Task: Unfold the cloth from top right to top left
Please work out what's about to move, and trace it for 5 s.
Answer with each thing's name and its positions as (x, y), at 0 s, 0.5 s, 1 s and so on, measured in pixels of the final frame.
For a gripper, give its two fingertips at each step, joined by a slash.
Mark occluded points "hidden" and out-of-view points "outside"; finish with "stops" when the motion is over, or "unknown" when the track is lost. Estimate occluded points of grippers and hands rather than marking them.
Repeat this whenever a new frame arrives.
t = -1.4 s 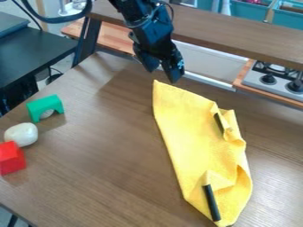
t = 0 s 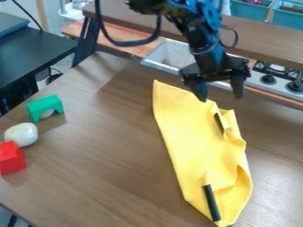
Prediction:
yellow cloth: (205, 150) (205, 150) (205, 150) (205, 150) (205, 150) (205, 150) (204, 151) (203, 155) (195, 157) (187, 159) (181, 160)
black robot gripper: (203, 101)/(239, 98) (203, 110)/(237, 106) (202, 118)/(235, 113) (202, 126)/(233, 121) (209, 128)/(228, 125) (216, 126)/(222, 125) (201, 113)/(207, 112) (165, 108)/(170, 106) (143, 117)/(149, 114) (121, 125)/(127, 123) (107, 134)/(113, 132)

